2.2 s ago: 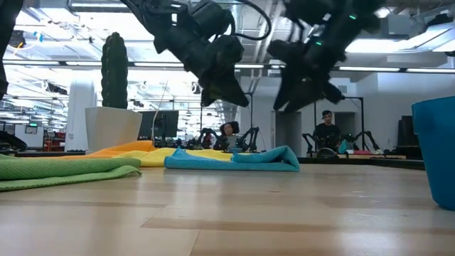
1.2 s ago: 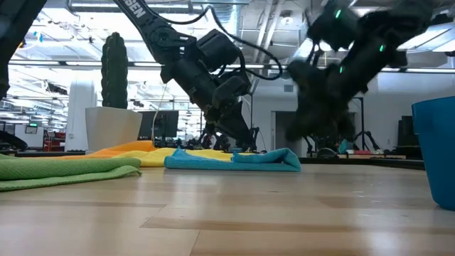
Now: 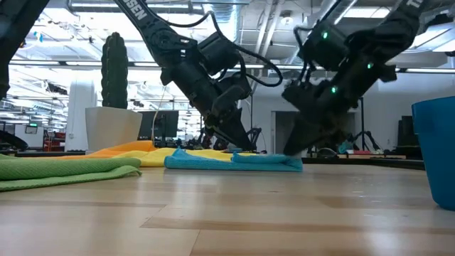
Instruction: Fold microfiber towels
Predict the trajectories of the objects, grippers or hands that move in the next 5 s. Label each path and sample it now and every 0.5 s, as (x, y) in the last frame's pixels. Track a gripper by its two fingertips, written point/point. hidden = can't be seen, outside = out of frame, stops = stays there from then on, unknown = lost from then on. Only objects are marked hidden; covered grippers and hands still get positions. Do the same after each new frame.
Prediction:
robot's left gripper: (251, 148)/(251, 148) (252, 145)/(252, 145) (254, 145)/(254, 145) (244, 154)/(244, 154) (239, 158)/(239, 158) (239, 158)/(239, 158) (244, 149)/(244, 149) (247, 150)/(247, 150) (241, 170)/(241, 170) stops
robot's right gripper: (285, 157)/(288, 158) (272, 138)/(274, 140) (288, 162)/(288, 163) (288, 164)/(289, 164) (279, 144)/(279, 144) (282, 170)/(283, 170) (265, 137)/(266, 138) (267, 168)/(268, 168) (262, 154)/(263, 154) (290, 169)/(290, 170) (286, 136)/(286, 137)

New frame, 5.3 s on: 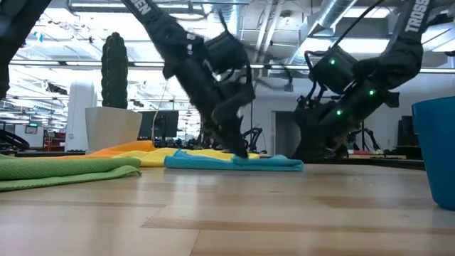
blue microfiber towel: (234, 162) (234, 162) (234, 162) (234, 162) (234, 162) (235, 162) (235, 163) (238, 157) (241, 155) (245, 152) (249, 152)
robot's left gripper: (247, 155)/(247, 155) (181, 114)/(181, 114) (143, 160)/(159, 151) (160, 167)/(182, 155) (167, 170)/(179, 164) (174, 167)/(175, 166) (174, 166)/(175, 165) (196, 137)/(196, 137) (216, 127)/(216, 127) (227, 117)/(227, 117) (236, 115)/(236, 115)
robot's right gripper: (291, 166)/(291, 166) (282, 131)/(284, 133) (281, 130)/(287, 135) (281, 130)/(287, 135) (281, 130)/(287, 135) (255, 129)/(258, 133) (246, 166)/(248, 167) (247, 167)/(248, 168) (246, 167)/(247, 167) (246, 141)/(246, 142) (286, 154)/(286, 154)

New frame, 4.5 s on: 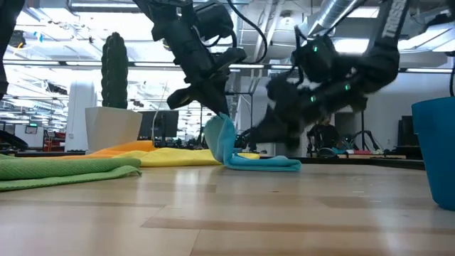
blue microfiber towel: (245, 152) (249, 152) (255, 155) (257, 155) (260, 156) (262, 156) (264, 159) (264, 159) (269, 161) stops
robot's left gripper: (227, 117)/(227, 117) (236, 115)/(236, 115) (255, 122)/(255, 122) (263, 129)/(263, 129) (273, 130)/(273, 129) (277, 143)/(280, 141) (283, 138)/(292, 130) (251, 85)/(259, 74) (224, 87)/(232, 79) (242, 121)/(250, 112) (240, 118)/(248, 106)
robot's right gripper: (246, 141)/(246, 142) (286, 154)/(286, 154) (292, 169)/(293, 170) (291, 168)/(292, 168) (291, 168)/(292, 168) (289, 159)/(290, 159) (293, 131)/(294, 132) (276, 115)/(276, 117) (279, 163)/(280, 163) (290, 139)/(291, 140) (283, 115)/(287, 119)

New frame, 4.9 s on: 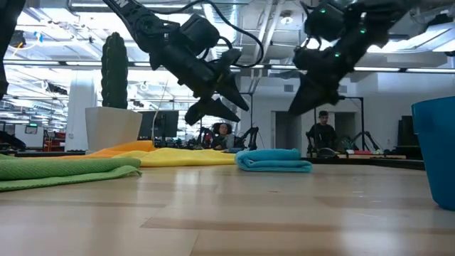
blue microfiber towel: (272, 161) (272, 161) (272, 160) (276, 152) (308, 111) (384, 31) (442, 39) hidden hidden hidden hidden
robot's left gripper: (240, 119)/(248, 109) (207, 104)/(216, 91) (199, 97)/(208, 87) (192, 102)/(200, 92) (186, 88)/(193, 79) (188, 87)/(194, 78) (186, 89)/(193, 81) (187, 88)/(194, 80) (189, 87)/(196, 78) (189, 87)/(196, 78) (181, 72)/(186, 61)
robot's right gripper: (289, 113)/(293, 116) (263, 142)/(265, 142) (275, 178)/(274, 175) (273, 164)/(273, 164) (308, 96)/(308, 96) outside outside outside outside outside outside

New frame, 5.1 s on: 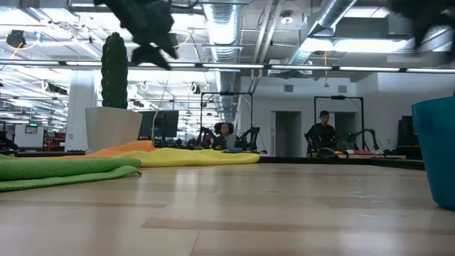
blue plastic pot: (438, 152) (438, 152) (438, 152) (438, 152) hidden hidden hidden hidden hidden hidden (449, 129)
robot's left gripper: (169, 69)/(174, 59) (142, 98)/(149, 87) (138, 106)/(146, 96) (135, 105)/(144, 94) (134, 105)/(144, 95) (138, 104)/(147, 93) (138, 103)/(147, 93) (139, 103)/(147, 93) (139, 103)/(147, 93) (139, 103)/(147, 93) (153, 98)/(161, 88)
robot's right gripper: (403, 59)/(435, 70) (260, 81)/(274, 90) (219, 108)/(229, 111) (216, 145)/(226, 147) (233, 152)/(238, 152) (239, 149)/(251, 150) (237, 146)/(250, 149) (249, 153)/(262, 154) (251, 154)/(261, 155) (255, 156)/(255, 156) (258, 140)/(258, 140)

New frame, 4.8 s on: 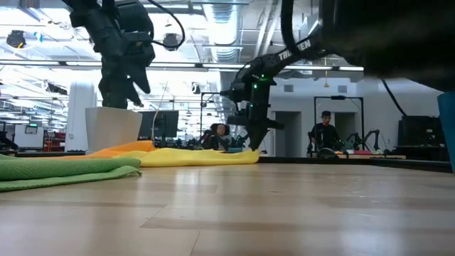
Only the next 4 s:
yellow microfiber towel: (187, 157) (201, 150) (226, 144) (263, 144) (281, 147) (287, 147) (293, 148) (293, 146) (299, 146)
robot's left gripper: (142, 102)/(149, 92) (158, 95)/(166, 86) (168, 90)/(173, 79) (217, 112)/(221, 97) (266, 135)/(270, 125) (280, 163)/(285, 158) (290, 167)/(292, 165) (293, 145)/(294, 145) (295, 124)/(295, 118)
robot's right gripper: (254, 150)/(254, 150) (262, 120)/(262, 120) (274, 76)/(274, 76) (329, 77)/(329, 77) (357, 86)/(357, 86) (363, 82)/(362, 82) (366, 81)/(366, 81) (370, 79)/(370, 79) (375, 76)/(374, 77)

